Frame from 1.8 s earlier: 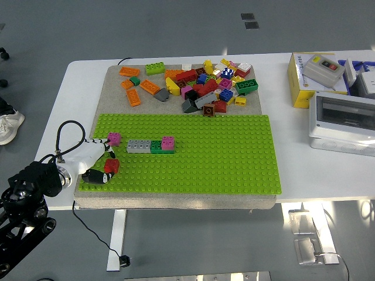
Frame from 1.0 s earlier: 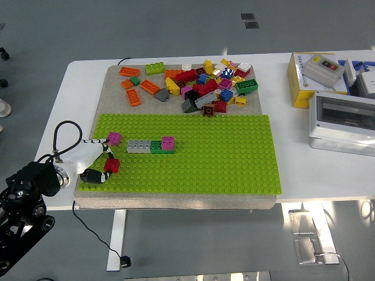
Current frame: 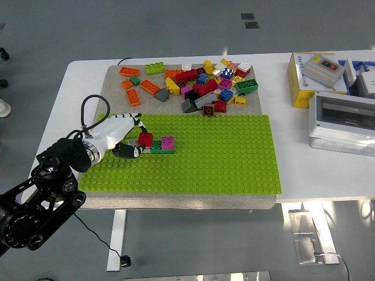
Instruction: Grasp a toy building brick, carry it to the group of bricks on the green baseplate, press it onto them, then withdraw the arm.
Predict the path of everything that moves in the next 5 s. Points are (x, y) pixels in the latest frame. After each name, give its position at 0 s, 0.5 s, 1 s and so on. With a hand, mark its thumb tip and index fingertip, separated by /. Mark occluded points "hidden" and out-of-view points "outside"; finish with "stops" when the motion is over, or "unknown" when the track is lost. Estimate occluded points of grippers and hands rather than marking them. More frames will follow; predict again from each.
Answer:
red square toy brick: (145, 140) (149, 140) (153, 140) stops
white five-fingered robot hand: (144, 146)/(146, 132) (148, 146)/(150, 133) (152, 147)/(154, 133) (153, 148)/(154, 135) (154, 149)/(154, 135) (154, 149)/(154, 135) (155, 149)/(154, 135) (155, 149)/(156, 134) (155, 148)/(157, 134) (156, 149)/(158, 134) (154, 142)/(157, 126)

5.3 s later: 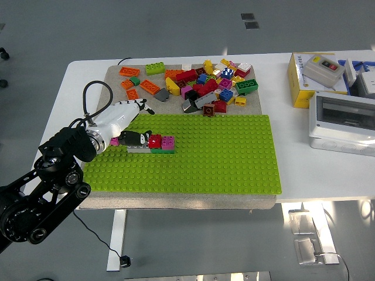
white five-fingered robot hand: (150, 132)/(154, 114) (154, 143)/(155, 129) (153, 149)/(153, 135) (155, 154)/(155, 140) (156, 154)/(155, 140) (153, 145)/(153, 131) (134, 128)/(136, 113) (109, 129)/(115, 111) (105, 135)/(111, 115) (103, 137)/(108, 118) (103, 130)/(106, 108)

